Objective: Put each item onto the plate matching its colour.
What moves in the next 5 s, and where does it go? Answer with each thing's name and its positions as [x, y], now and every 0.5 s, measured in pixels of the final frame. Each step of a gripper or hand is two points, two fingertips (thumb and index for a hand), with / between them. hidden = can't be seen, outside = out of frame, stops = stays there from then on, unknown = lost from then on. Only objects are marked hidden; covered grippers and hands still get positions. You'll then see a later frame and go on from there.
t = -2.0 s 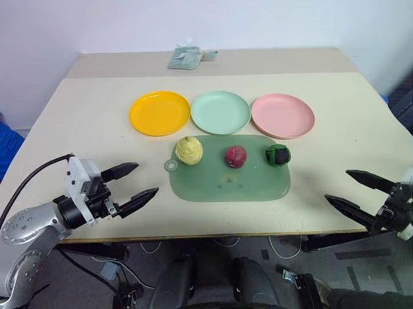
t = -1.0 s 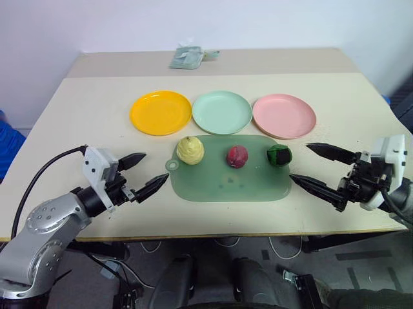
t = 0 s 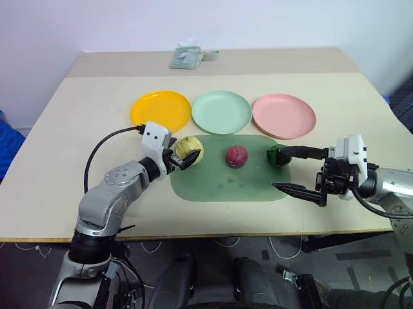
yellow pear: [189, 151] [174, 125] [154, 94] [158, 103] [162, 108] [157, 110] [158, 110] [159, 110] [159, 110] [159, 110] [156, 111]
round red fruit: [236, 156] [237, 156] [238, 156] [240, 156] [239, 156] [233, 155] [233, 155] [233, 155] [233, 155] [233, 154] [242, 138]
left gripper: [179, 138]/[201, 150] [164, 118]/[186, 125] [145, 93]/[166, 92] [147, 100]/[169, 100] [147, 101]/[176, 101] [146, 110]/[174, 116] [163, 158]/[176, 186] [148, 186]/[155, 221] [149, 188]/[158, 224] [152, 181]/[164, 214] [160, 165]/[177, 193]
right gripper: [279, 150]/[272, 183] [280, 146]/[270, 178] [281, 138]/[268, 171] [258, 104]/[238, 130] [256, 105]/[235, 130] [259, 116]/[238, 141] [266, 137]/[245, 163] [242, 135]/[225, 158] [239, 146]/[225, 166] [237, 144]/[224, 162] [245, 131]/[233, 143]

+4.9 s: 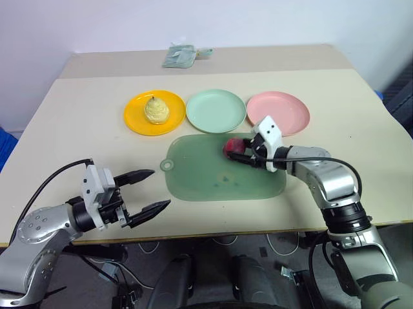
round red fruit: [234, 148] [271, 98] [265, 109] [261, 103] [259, 101] [259, 101] [258, 100] [258, 100] [258, 100] [258, 100] [262, 101]
dark green vegetable: hidden [272, 153] [272, 153] [272, 153] [272, 153] [276, 152] [261, 134] [222, 105] [216, 118] [213, 120] [217, 120]
left gripper: [155, 171]/[171, 200] [179, 141]/[202, 163] [186, 141]/[210, 162] [184, 153]/[203, 180] [180, 163]/[195, 194] [179, 172]/[193, 204] [174, 171]/[190, 203] [168, 156]/[192, 181] [157, 156]/[185, 178] [150, 147]/[177, 167] [142, 149]/[168, 168]
right gripper: [238, 140]/[226, 153] [274, 92]/[261, 101] [274, 105]/[259, 112] [291, 116]/[270, 129] [289, 129]/[268, 143] [277, 140]/[259, 152] [266, 125]/[249, 133] [225, 97]/[212, 105] [224, 95]/[203, 105] [263, 110]/[242, 128] [305, 140]/[282, 158]
human hand: outside outside outside outside [410, 180]/[408, 170] [410, 181]/[408, 174] [407, 198]/[404, 205] [408, 196]/[405, 202] outside outside outside

